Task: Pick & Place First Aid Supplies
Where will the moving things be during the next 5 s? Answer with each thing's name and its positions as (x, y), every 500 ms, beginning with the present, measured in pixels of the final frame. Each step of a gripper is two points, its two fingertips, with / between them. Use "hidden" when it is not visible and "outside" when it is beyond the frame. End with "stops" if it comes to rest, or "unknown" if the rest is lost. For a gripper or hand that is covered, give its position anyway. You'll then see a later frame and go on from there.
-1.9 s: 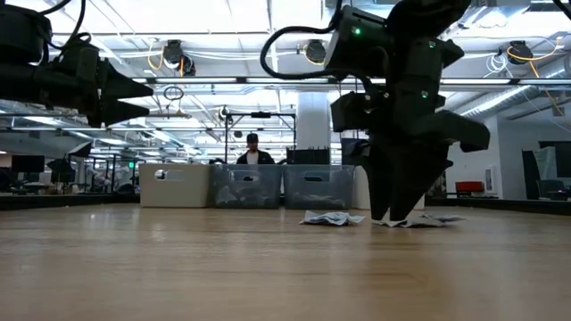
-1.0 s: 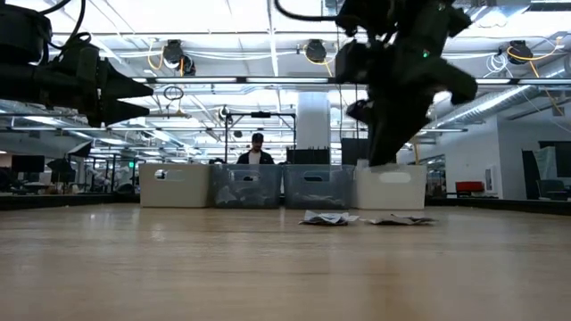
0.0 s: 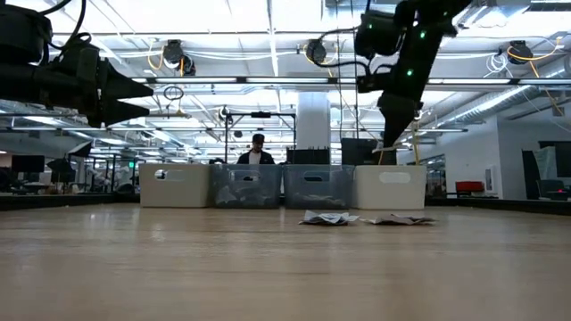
white first aid packet: (411, 219) (411, 219) (411, 219) (411, 219) (411, 219) (411, 219) (411, 219) (411, 219) (412, 219) (409, 218) (404, 202)
robot's right gripper: (381, 139)/(381, 139) (383, 141)/(383, 141) (379, 176)/(380, 175) (374, 172)/(383, 165) (382, 150)/(399, 149) (388, 143)/(411, 144) (377, 136)/(403, 144) (387, 162)/(415, 171) (382, 182)/(407, 184) (388, 217)/(406, 214) (391, 212)/(396, 212)

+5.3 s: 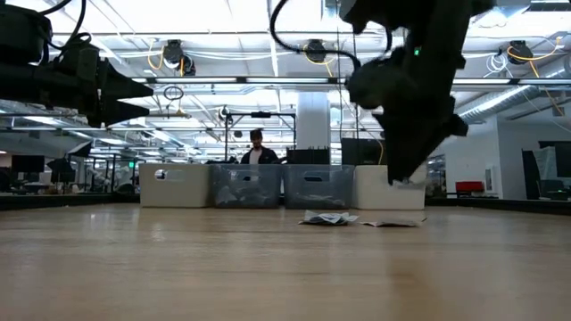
white first aid packet: (407, 181) (396, 160) (387, 151) (384, 155) hidden hidden hidden hidden hidden hidden hidden
white plastic bin: (389, 187) (389, 187) (389, 187) (389, 187) (389, 187) (389, 187) (393, 187) (403, 187) (407, 186) (406, 186) (400, 186)
robot's right gripper: (392, 181)/(394, 181) (396, 140)/(397, 140) (373, 149)/(373, 149) (373, 146)/(374, 146) (370, 160)/(371, 160) (364, 172)/(374, 171) (359, 163)/(370, 163) (368, 157)/(377, 156) (370, 141)/(381, 142) (419, 147)/(421, 151) (432, 184)/(431, 183)

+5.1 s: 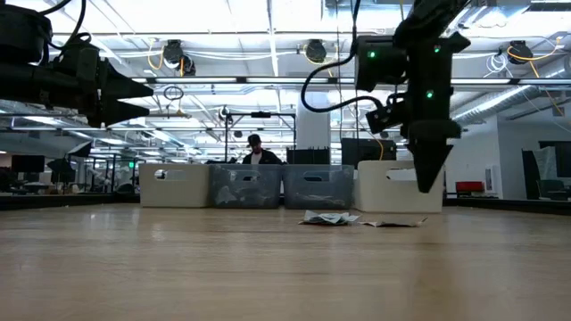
white first aid packet: (393, 222) (393, 222) (393, 222) (393, 222) (393, 222) (393, 222) (390, 220) (391, 142) (382, 119) (387, 131) hidden
robot's right gripper: (423, 183)/(422, 181) (393, 179)/(394, 178) (381, 155)/(385, 155) (363, 106)/(377, 116) (378, 173)/(386, 176) (388, 225)/(394, 220) (390, 225)/(390, 225) (402, 145)/(402, 145) (389, 105)/(389, 105) (383, 127)/(383, 127) (361, 153)/(361, 152)

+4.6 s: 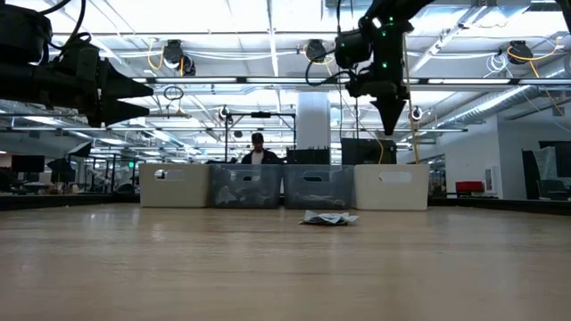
printed white packet: (335, 218) (335, 218) (335, 218) (335, 218) (335, 218) (335, 218) (335, 218) (335, 218) (333, 211) (351, 160) (369, 111)
robot's right gripper: (386, 128)/(386, 128) (360, 160)/(361, 160) (372, 178)/(382, 173) (378, 152)/(389, 149) (387, 130)/(401, 129) (359, 140)/(377, 143) (335, 195)/(366, 200) (323, 217)/(359, 222) (338, 220)/(353, 222) (358, 171)/(367, 174) (381, 112)/(378, 115)

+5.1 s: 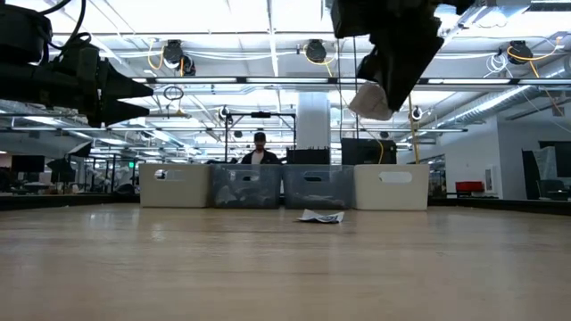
printed white packet: (372, 102) (378, 127) (381, 143) hidden hidden hidden hidden hidden hidden hidden hidden
printed white packet: (320, 217) (320, 217) (320, 217) (320, 217) (320, 217) (320, 217) (320, 217) (320, 217) (318, 216) (313, 214) (329, 187)
robot's right gripper: (385, 108)/(382, 111) (377, 131)/(377, 131) (390, 140)/(390, 140) (387, 177)/(388, 176) (381, 172)/(390, 168) (389, 143)/(406, 141) (353, 139)/(367, 139) (328, 142)/(337, 144) (325, 208)/(331, 203) (323, 225)/(325, 221) (336, 196)/(336, 196)

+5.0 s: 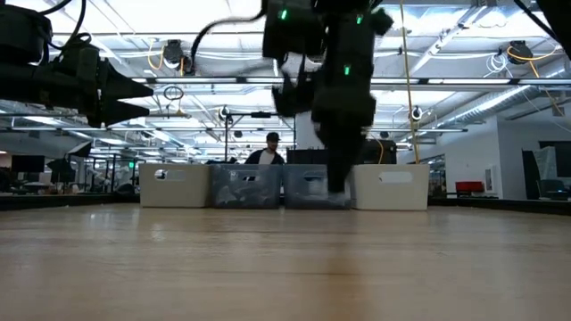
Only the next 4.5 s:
printed white packet: (329, 187) (366, 123) (366, 141) (376, 154) hidden hidden hidden hidden hidden hidden
robot's right gripper: (336, 196)/(336, 196) (364, 126)/(364, 126) (362, 139)/(362, 139) (381, 147)/(381, 147) (376, 173)/(376, 173) (368, 179)/(374, 179) (337, 140)/(351, 140) (361, 97)/(374, 96) (400, 88)/(412, 90) (414, 93)/(426, 101)

